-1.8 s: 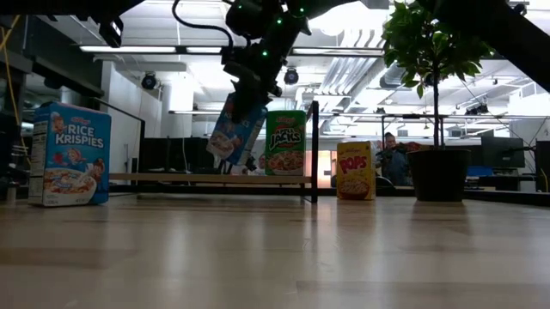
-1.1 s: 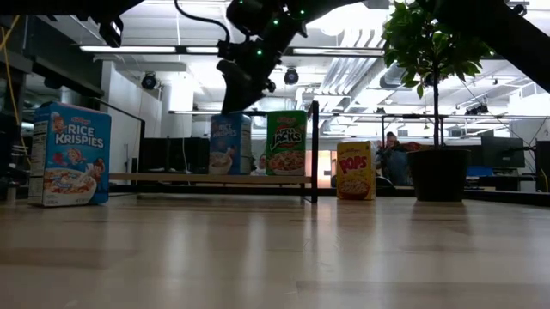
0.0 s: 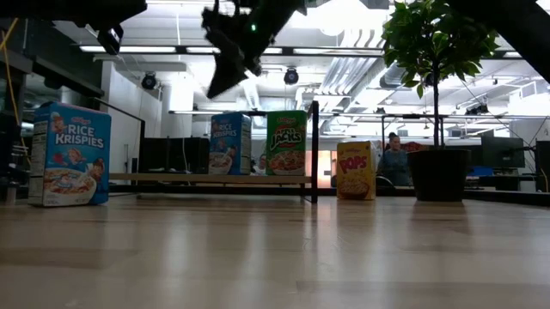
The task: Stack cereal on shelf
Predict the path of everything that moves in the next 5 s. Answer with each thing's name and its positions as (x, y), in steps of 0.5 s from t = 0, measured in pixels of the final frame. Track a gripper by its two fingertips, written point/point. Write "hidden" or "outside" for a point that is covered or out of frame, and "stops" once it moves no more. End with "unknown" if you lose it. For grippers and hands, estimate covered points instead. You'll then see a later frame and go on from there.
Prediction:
robot's left gripper: (147, 9)/(146, 7) (147, 9)/(146, 7) (147, 9)/(146, 7) (147, 9)/(146, 7) (147, 9)/(146, 7) (147, 12)/(146, 10) (146, 16)/(145, 14) (146, 16)/(145, 14) (163, 26)/(149, 3) (169, 29)/outside (94, 102)/(105, 83)
robot's right gripper: (210, 99)/(211, 99) (222, 126)/(222, 126) (238, 131)/(238, 131) (226, 134)/(226, 134) (219, 132)/(219, 132) (219, 127)/(219, 127) (205, 106)/(205, 106) (281, 121)/(281, 121) (310, 66)/(310, 66) (307, 69)/(307, 69) (308, 70)/(308, 70)

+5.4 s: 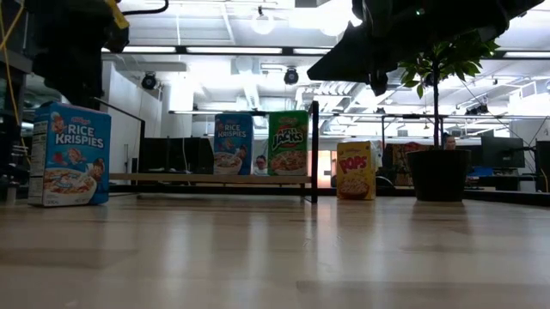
blue Rice Krispies box: (70, 154) (70, 154) (70, 154) (134, 88) (217, 74) (224, 135) (231, 135) (236, 138) (238, 140) (234, 140) (229, 140)
robot's left gripper: (86, 111)/(100, 98) (65, 145)/(78, 138) (80, 149)/(91, 147) (144, 83)/(145, 76) (223, 71)/(220, 69) (231, 125)/(227, 126) (239, 122)/(235, 124) (241, 124)/(235, 127) (239, 120)/(232, 126) (231, 124)/(227, 127) (225, 125)/(221, 128)
robot's right gripper: (310, 75)/(310, 75) (310, 76)/(310, 76) (310, 76)/(310, 76) (310, 77)/(310, 77) (311, 77)/(311, 77) (311, 79)/(311, 79) (312, 81)/(312, 81) (312, 82)/(312, 82) (312, 82)/(312, 82) (312, 82)/(312, 82) (310, 92)/(310, 92)

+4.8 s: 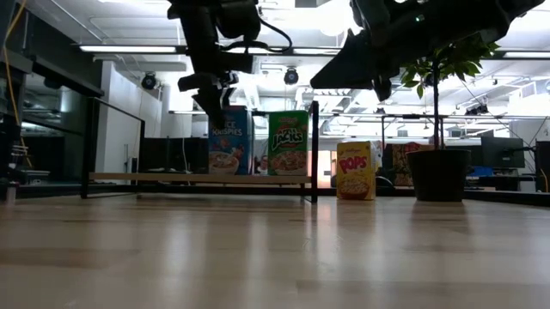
robot's left gripper: (225, 125)/(221, 128) (225, 125)/(221, 128) (235, 107)/(229, 111) (232, 87)/(226, 90) (205, 82)/(205, 83) (196, 132)/(196, 132) (210, 139)/(210, 139) (197, 123)/(197, 123) (183, 59)/(183, 59) (171, 20)/(171, 20) (171, 39)/(171, 39)
robot's right gripper: (312, 84)/(312, 84) (309, 91)/(309, 91) (306, 84)/(306, 84) (305, 81)/(305, 81) (305, 80)/(305, 80) (305, 80)/(305, 80) (305, 80)/(305, 80) (305, 80)/(305, 80) (303, 77)/(303, 77) outside/(272, 8) (304, 54)/(324, 64)

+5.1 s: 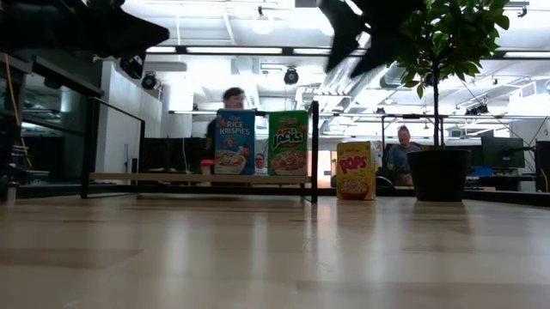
robot's right gripper: (325, 73)/(348, 79) (369, 131)/(392, 124) (359, 135)/(379, 137) (348, 138)/(365, 141) (344, 139)/(358, 142) (342, 130)/(356, 136) (343, 127)/(357, 130) (339, 129)/(350, 133) stops

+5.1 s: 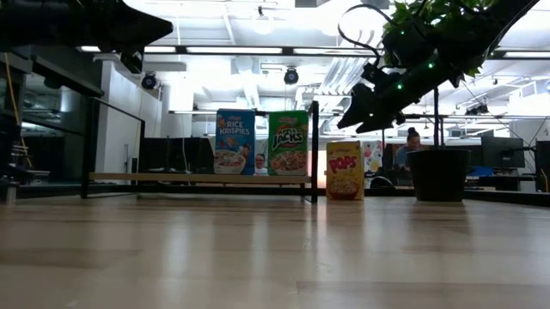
yellow Pops cereal box: (345, 171) (345, 171) (345, 171) (345, 170) (357, 166) (363, 157) (321, 75) (245, 42) (178, 61) (179, 94) (183, 118)
robot's left gripper: (173, 29)/(173, 28) (173, 29)/(173, 28) (173, 30)/(173, 30) (173, 31)/(173, 31) (173, 31)/(173, 31) (173, 31)/(173, 31) outside outside stops
robot's right gripper: (336, 127)/(354, 133) (341, 146)/(357, 149) (338, 157)/(353, 158) (341, 156)/(348, 157) (351, 150)/(357, 153) (355, 135)/(357, 142) (334, 40)/(329, 57) (255, 1)/(258, 12) (181, 38)/(189, 44) (175, 74)/(183, 76) (165, 106)/(173, 107)

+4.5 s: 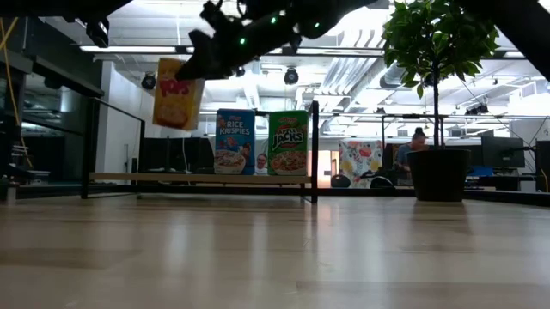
yellow Pops cereal box: (179, 94) (183, 118) (186, 138) (186, 140) (186, 140) (186, 137) (186, 134) (187, 132) (190, 136) (192, 141) (193, 142)
robot's right gripper: (175, 74)/(183, 76) (165, 106)/(173, 107) (181, 122)/(188, 121) (180, 124)/(186, 123) (181, 125)/(188, 125) (179, 122)/(188, 121) (179, 121)/(187, 120) (180, 110)/(188, 111) (186, 114)/(196, 114) (178, 106)/(186, 107) (175, 49)/(177, 61)

